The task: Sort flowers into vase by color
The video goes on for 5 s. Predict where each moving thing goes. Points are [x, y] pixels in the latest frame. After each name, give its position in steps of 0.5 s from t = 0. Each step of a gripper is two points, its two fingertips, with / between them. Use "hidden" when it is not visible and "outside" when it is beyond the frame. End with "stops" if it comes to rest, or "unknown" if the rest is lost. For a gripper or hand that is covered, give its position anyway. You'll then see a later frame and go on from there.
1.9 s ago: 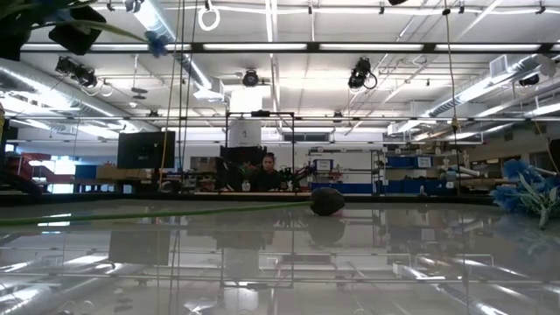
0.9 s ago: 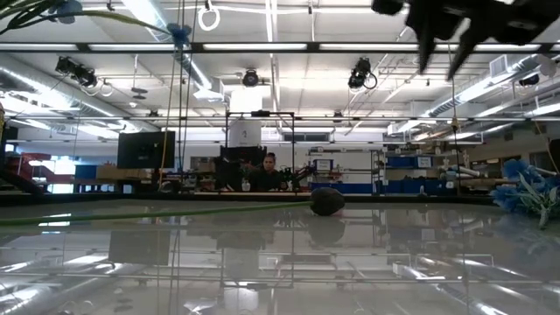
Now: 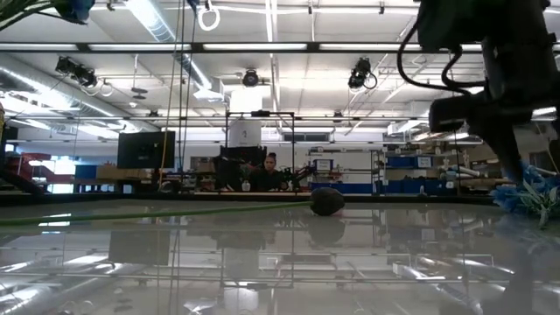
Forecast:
blue flower bunch with pale leaves: [532, 191] [532, 191] [511, 189] [406, 137] hidden hidden hidden [283, 7] [284, 6] hidden hidden
robot's right gripper: [540, 182]/outside [539, 214]/outside [548, 222]/outside [401, 166]/[406, 169] [308, 65]/[310, 68] outside outside outside outside [290, 2]/[297, 19] [302, 26]/[311, 42]

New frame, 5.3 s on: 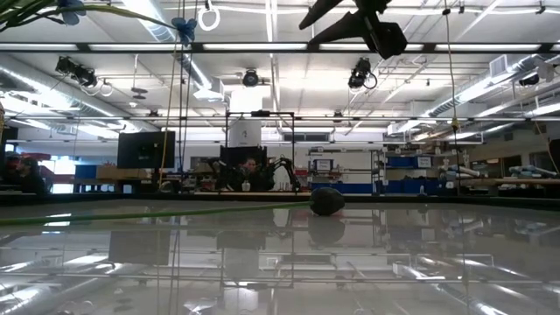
blue blossom sprig with green leaves: [68, 13] [68, 13] [68, 13] [68, 13] [64, 11] [58, 7] [53, 5] [49, 4] [45, 3] stops
robot's right gripper: [303, 28]/[312, 43] [306, 23]/[316, 39] [316, 11]/[326, 27] [321, 2]/[331, 20] outside/[328, 15] outside/[327, 14] outside/[324, 9] outside/[324, 16] [314, 31]/[326, 47] [293, 145]/[314, 159] [287, 203]/[306, 216]

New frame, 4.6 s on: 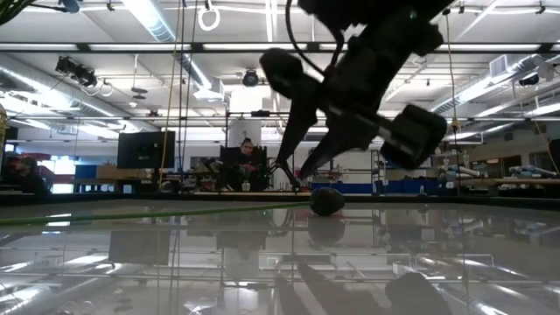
long-stemmed flower with dark round bud: [201, 211] [201, 211] [200, 169] [198, 116] [176, 64] [140, 13] hidden [168, 12] hidden [165, 229] [144, 234]
robot's right gripper: [286, 161]/[307, 175] [287, 203]/[304, 215] [306, 216]/[309, 217] [241, 121]/[242, 122] [263, 25]/[264, 26] outside outside outside outside outside [265, 105]/[280, 123]

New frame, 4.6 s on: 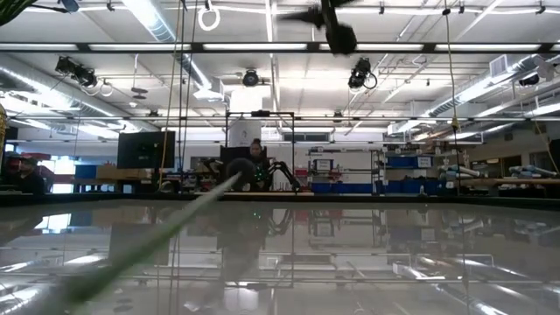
long-stemmed flower with dark round bud: [165, 229] [139, 235] [113, 241] [90, 244] [80, 232] [74, 225] [67, 231] [140, 233] [273, 202] [338, 142] [357, 58]
robot's right gripper: outside/[274, 15] [264, 134]/[280, 152] [226, 194]/[245, 216] [205, 236]/[218, 245] [171, 205]/[192, 221] [116, 143]/[146, 165] [35, 206]/[103, 222] [111, 245]/[130, 243] [172, 198]/[173, 198] [273, 158]/[273, 158] [287, 53]/[287, 53]

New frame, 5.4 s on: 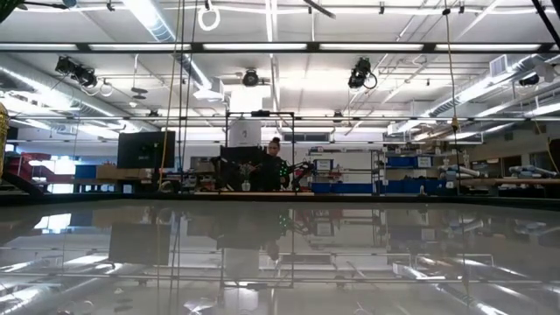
long-stemmed flower with dark round bud: [313, 4] hidden hidden [223, 9] [146, 13] [86, 17] [25, 21] hidden hidden hidden [9, 90]
blue blossom sprig with green leaves: [39, 2] [39, 2] [39, 2] [39, 2] [39, 2] [39, 2] [39, 2] hidden hidden [12, 6] [12, 8]

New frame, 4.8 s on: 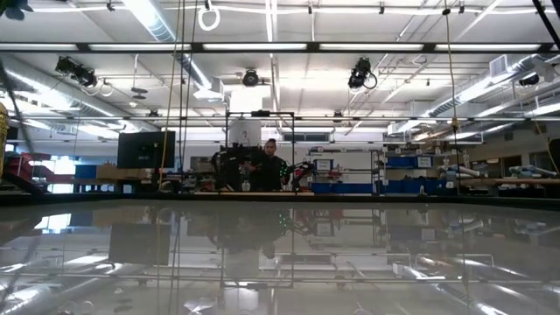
long-stemmed flower with dark round bud: [9, 88] [10, 94] [11, 100] [12, 103] [12, 103] [12, 103] [12, 103] [15, 98] [35, 80] [94, 61] [123, 33]
robot's right gripper: outside outside [187, 27]/[202, 41] [102, 93]/[111, 108] [49, 133]/[59, 142] [15, 130]/[35, 134] outside/[10, 119] outside [13, 88]/[14, 89] [90, 70]/[91, 71] [118, 25]/[118, 25]

